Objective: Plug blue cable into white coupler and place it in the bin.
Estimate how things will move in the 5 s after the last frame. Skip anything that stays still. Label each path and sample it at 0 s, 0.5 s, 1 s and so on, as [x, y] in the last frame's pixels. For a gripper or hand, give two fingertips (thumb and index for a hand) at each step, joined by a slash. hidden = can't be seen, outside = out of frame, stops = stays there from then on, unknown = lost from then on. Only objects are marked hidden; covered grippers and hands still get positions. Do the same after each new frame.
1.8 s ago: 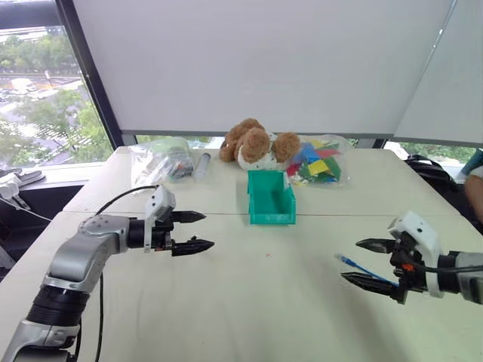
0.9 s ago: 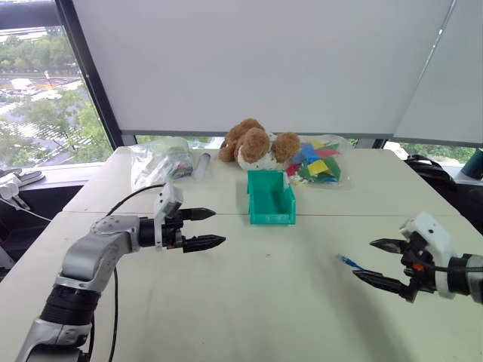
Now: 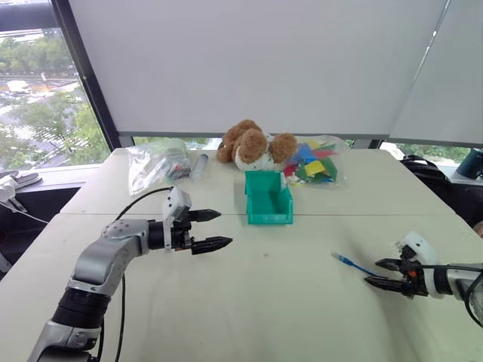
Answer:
blue ethernet cable: [380, 277] [364, 276] [294, 285] [294, 285] [295, 284] [297, 281] [306, 255] [316, 229] [317, 227] [315, 218] [312, 212]
left gripper: [221, 214]/[232, 240] [221, 214]/[232, 240] [226, 215]/[236, 242] [234, 239]/[240, 259] [242, 262]/[244, 275] [249, 279]/[249, 286] [259, 258]/[259, 265] [269, 238]/[269, 245] [265, 236]/[267, 249] [220, 224]/[228, 246] [188, 225]/[202, 248]
right gripper: [375, 263]/[364, 278] [349, 268]/[348, 273] [276, 284]/[275, 288] [287, 277]/[283, 292] [298, 270]/[291, 297] [308, 264]/[294, 295] [286, 251]/[278, 268] [263, 238]/[262, 241] [264, 236]/[264, 239] [263, 232]/[263, 235] [260, 232]/[260, 235]
human hand: outside [462, 216]/[471, 227] [469, 219]/[479, 230] outside outside outside outside outside outside outside [448, 201]/[457, 213]

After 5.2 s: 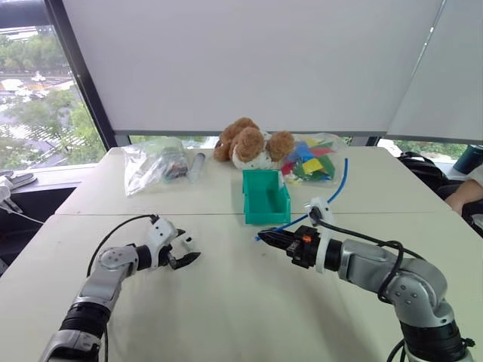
blue ethernet cable: [311, 211] [315, 209] [298, 209] [288, 213] [285, 215] [268, 217] [266, 217] [270, 214] [296, 152] [278, 172] [277, 170]
white coupler: [192, 241] [193, 241] [260, 268] [262, 268] [263, 269] [261, 269] [259, 272] [257, 276] [260, 198] [253, 207] [254, 206]
left gripper: [186, 232]/[201, 253] [202, 239]/[205, 244] [270, 271]/[271, 281] [272, 271]/[273, 281] [273, 271]/[274, 281] [272, 271]/[272, 281] [265, 264]/[267, 283] [256, 253]/[259, 286] [212, 228]/[225, 251] [205, 225]/[221, 246] [201, 222]/[217, 241]
right gripper: [258, 232]/[258, 235] [262, 233]/[262, 236] [266, 251]/[266, 257] [260, 256]/[262, 262] [262, 259]/[263, 265] [256, 259]/[258, 264] [255, 260]/[256, 265] [255, 260]/[256, 266] [263, 186]/[263, 190] [269, 176]/[254, 186] [334, 131]/[310, 136]
human hand: [448, 201]/[457, 213] [439, 194]/[445, 201] [446, 192]/[443, 198] [449, 199]/[455, 207] [457, 207]/[464, 217] outside outside outside [443, 198]/[454, 210] [437, 192]/[442, 201] [458, 183]/[460, 191]

